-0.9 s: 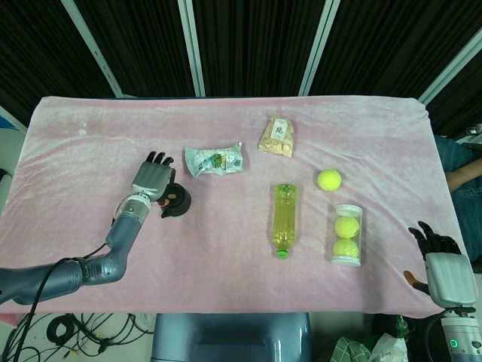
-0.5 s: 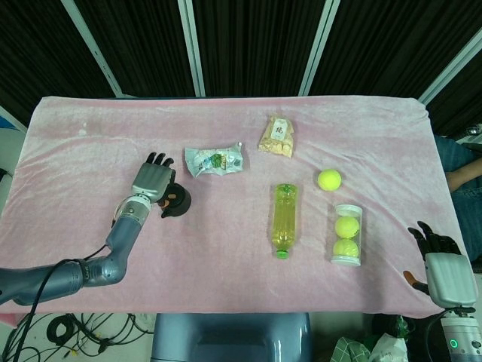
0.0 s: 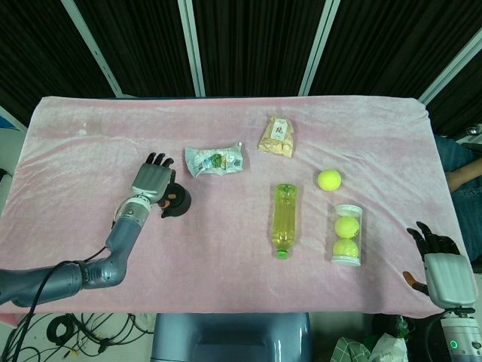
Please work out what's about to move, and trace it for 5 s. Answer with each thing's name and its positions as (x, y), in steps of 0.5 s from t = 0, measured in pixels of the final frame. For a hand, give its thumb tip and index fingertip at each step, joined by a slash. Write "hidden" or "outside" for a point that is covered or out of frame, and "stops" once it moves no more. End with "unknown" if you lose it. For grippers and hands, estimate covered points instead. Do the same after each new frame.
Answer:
black teapot lid: (172, 196) (172, 196) (173, 195) (173, 194) (180, 191) (198, 202) (211, 219) (213, 226) stops
left robot hand: (169, 201)/(172, 189) (170, 199)/(173, 190) (172, 197)/(175, 189) (173, 197)/(175, 189) (178, 194)/(181, 186) (196, 204)/(199, 196) (209, 221)/(213, 213) (211, 232)/(222, 210) (212, 216)/(227, 180) (181, 206)/(193, 163) (130, 219)/(139, 173)

